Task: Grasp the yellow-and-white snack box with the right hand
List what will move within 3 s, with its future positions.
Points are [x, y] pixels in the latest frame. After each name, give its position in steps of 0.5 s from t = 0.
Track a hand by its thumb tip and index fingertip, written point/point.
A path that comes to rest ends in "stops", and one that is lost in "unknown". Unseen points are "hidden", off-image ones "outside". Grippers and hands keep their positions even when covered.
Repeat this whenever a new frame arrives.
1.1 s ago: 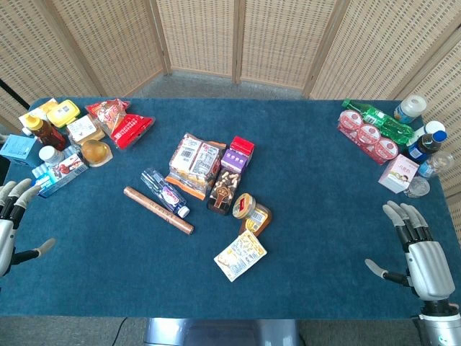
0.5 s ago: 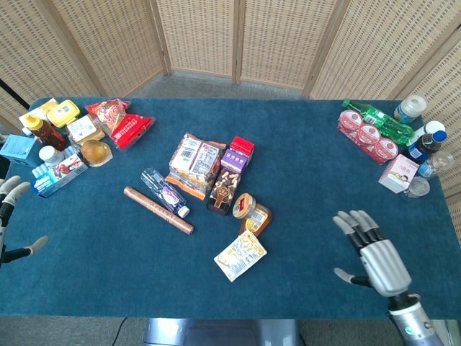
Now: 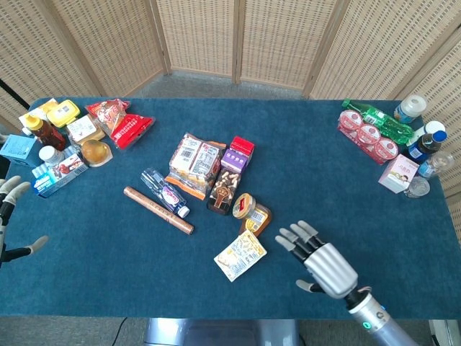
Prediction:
right robot hand: [297, 282]/[276, 238] [258, 285]/[228, 248] [254, 277]/[222, 242] [249, 274]/[217, 240] [245, 276]/[222, 250] [249, 279]/[228, 252] [247, 275]/[223, 247]

